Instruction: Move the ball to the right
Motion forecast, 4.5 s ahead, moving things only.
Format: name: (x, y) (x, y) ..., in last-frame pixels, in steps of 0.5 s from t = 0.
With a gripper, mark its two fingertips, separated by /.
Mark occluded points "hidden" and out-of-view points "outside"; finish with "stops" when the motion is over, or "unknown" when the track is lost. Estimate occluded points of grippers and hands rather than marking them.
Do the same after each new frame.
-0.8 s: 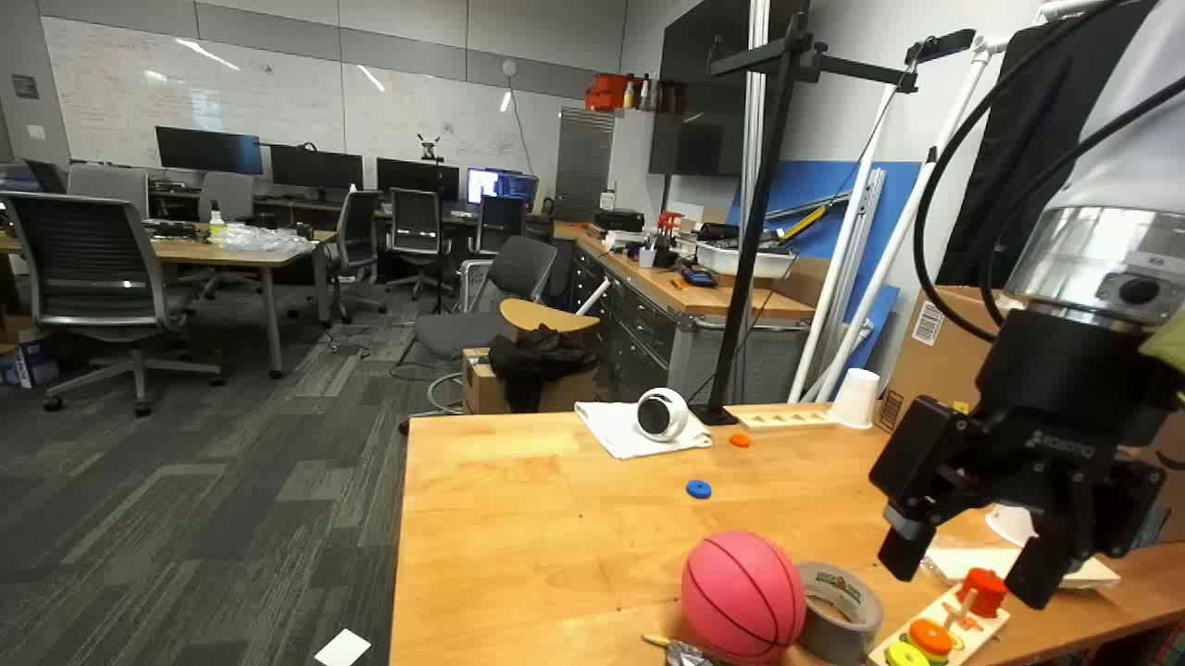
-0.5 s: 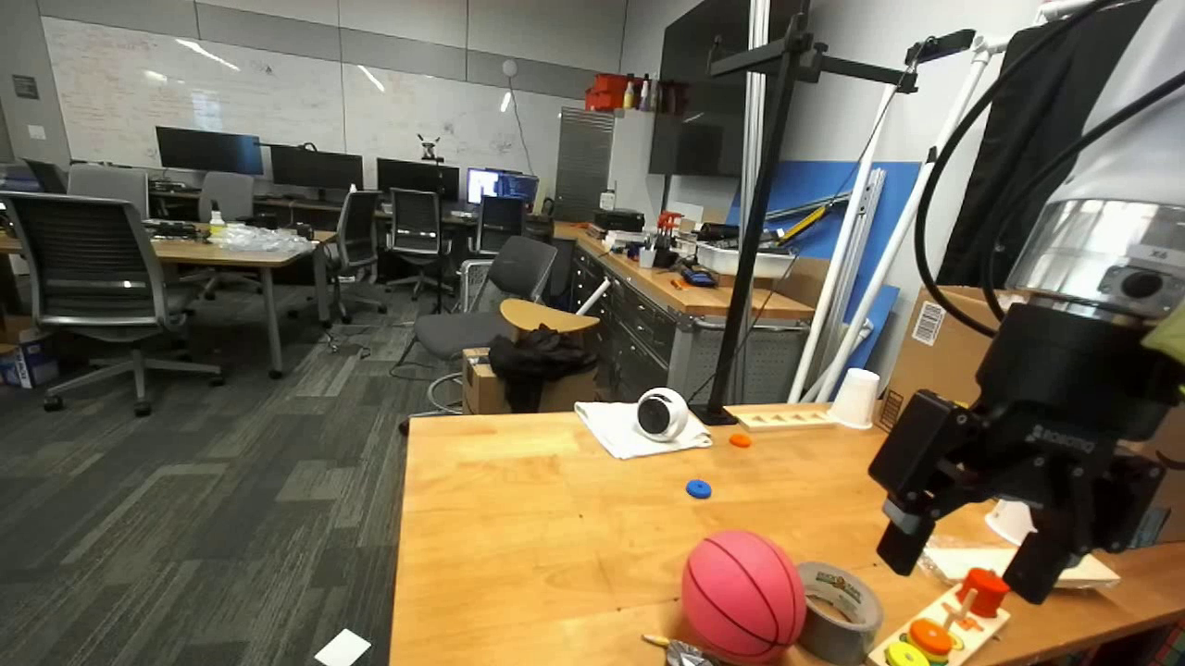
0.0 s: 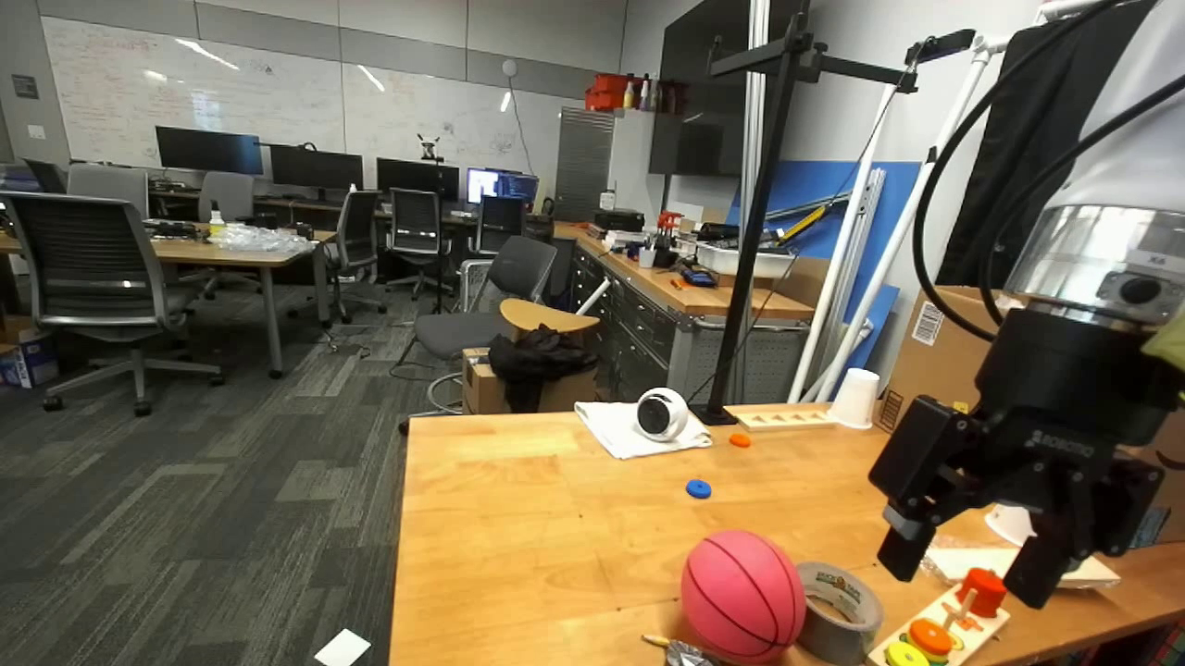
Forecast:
pink mini basketball: (743, 596) (743, 596) (743, 596) (743, 596) (752, 569) (767, 521) (804, 481) hidden hidden (961, 468)
gripper: (1016, 592)/(898, 571) (918, 583)/(823, 586) (757, 613)/(684, 663) outside (749, 590)/(754, 657) (804, 417)/(799, 469) (785, 501)/(756, 561) (739, 588)/(700, 656) (727, 625)/outside (729, 543)/(684, 584)

